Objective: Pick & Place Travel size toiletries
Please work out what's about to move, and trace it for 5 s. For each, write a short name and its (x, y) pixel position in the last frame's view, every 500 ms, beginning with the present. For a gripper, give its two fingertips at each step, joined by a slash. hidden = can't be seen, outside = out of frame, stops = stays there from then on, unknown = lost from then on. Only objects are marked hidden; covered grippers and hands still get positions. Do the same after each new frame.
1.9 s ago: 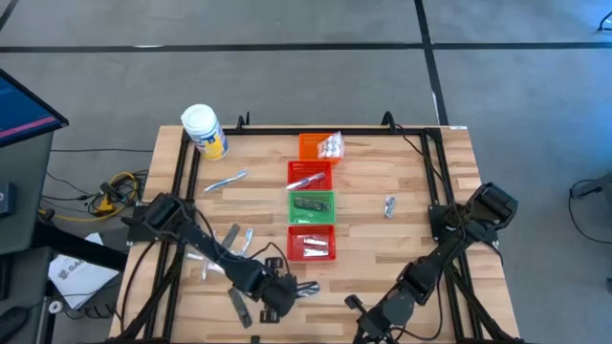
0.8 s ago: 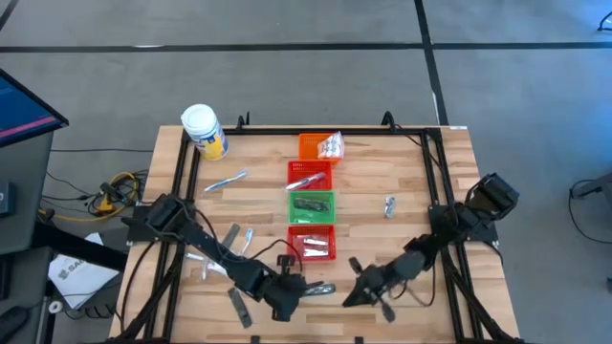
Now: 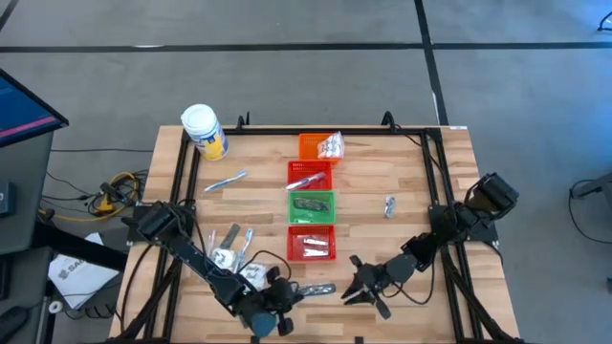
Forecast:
robot's right gripper: (343, 303)/(341, 298) (342, 299)/(338, 282) (336, 301)/(333, 286) (336, 300)/(333, 286) (336, 300)/(333, 286) (337, 302)/(334, 288) (334, 298)/(332, 283) (332, 293)/(333, 277) (326, 315)/(324, 299) (327, 310)/(326, 298) (329, 302)/(329, 301)

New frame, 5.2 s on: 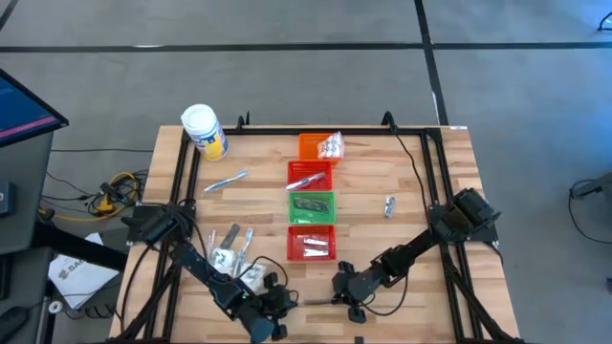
black comb in plastic wrapper: (321, 302) (318, 294) (314, 236) (312, 212) stops
robot's left gripper: (297, 305)/(297, 305) (290, 294)/(290, 294) (279, 270)/(279, 270) (287, 264)/(287, 264) stops
robot's right gripper: (332, 302)/(332, 301) (329, 293)/(329, 293) (324, 232)/(324, 231) (318, 214)/(318, 214) (318, 214)/(318, 213) (322, 214)/(322, 213) (317, 213)/(318, 208) (320, 220)/(320, 215) (332, 251)/(330, 245) (335, 259)/(333, 253) (335, 259)/(333, 254)

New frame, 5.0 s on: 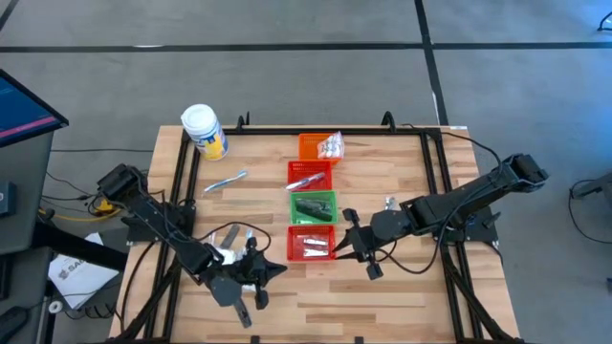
robot's left gripper: (287, 268)/(287, 268) (287, 268)/(287, 268) (287, 268)/(287, 268) (281, 277)/(281, 277) (259, 291)/(259, 291) (229, 317)/(229, 317) (205, 320)/(205, 320) (186, 291)/(186, 291) (193, 265)/(193, 265) (200, 259)/(200, 259) (207, 255)/(207, 256)

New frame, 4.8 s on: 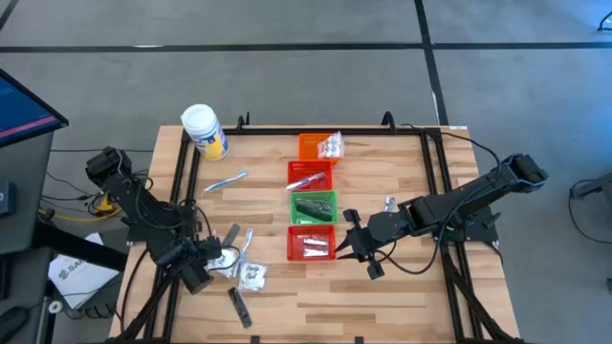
robot's left gripper: (205, 255)/(205, 256) (206, 257)/(206, 258) (197, 255)/(197, 261) (199, 252)/(199, 261) (194, 251)/(195, 263) (193, 253)/(193, 263) (193, 256)/(193, 263) (192, 259)/(192, 262) (191, 264)/(191, 268) (191, 273)/(191, 276) (200, 277)/(200, 280)

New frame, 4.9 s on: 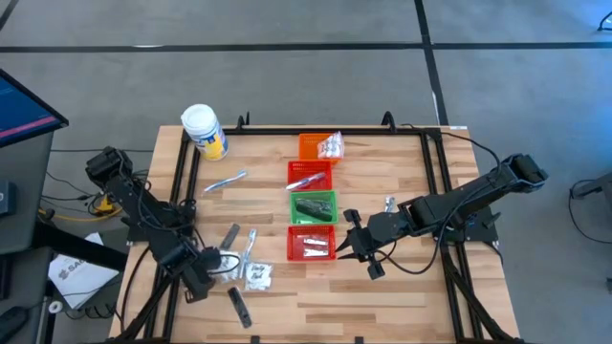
small toothpaste tube: hidden hidden hidden (271, 243) (286, 247) (302, 239) (318, 236) hidden hidden hidden hidden
robot's left gripper: (197, 277)/(198, 280) (213, 281)/(214, 284) (247, 278)/(247, 282) (272, 262)/(272, 265) (285, 248)/(284, 252) (305, 237)/(305, 242) (319, 235)/(318, 239) (310, 239)/(310, 243) stops
robot's right gripper: (338, 259)/(336, 253) (338, 259)/(336, 253) (338, 259)/(336, 253) (343, 258)/(341, 253) (355, 273)/(353, 267) (367, 289)/(365, 283) (378, 297)/(376, 291) stops

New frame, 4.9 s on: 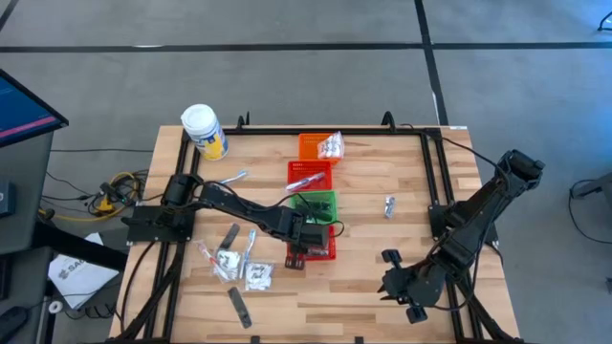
robot's left gripper: (307, 241)/(306, 245) (307, 237)/(306, 244) (310, 230)/(309, 238) (306, 235)/(306, 243) (291, 252)/(291, 261) (265, 254)/(267, 261) (246, 221)/(251, 227) (234, 197)/(240, 201) (228, 178)/(233, 183) (222, 173)/(228, 176) (227, 177)/(233, 179)
robot's right gripper: (381, 299)/(379, 293) (381, 299)/(379, 293) (381, 298)/(379, 292) (373, 288)/(371, 282) (362, 272)/(360, 267) (350, 261)/(348, 255) (343, 265)/(341, 259) (348, 245)/(346, 239) (359, 242)/(357, 236) stops

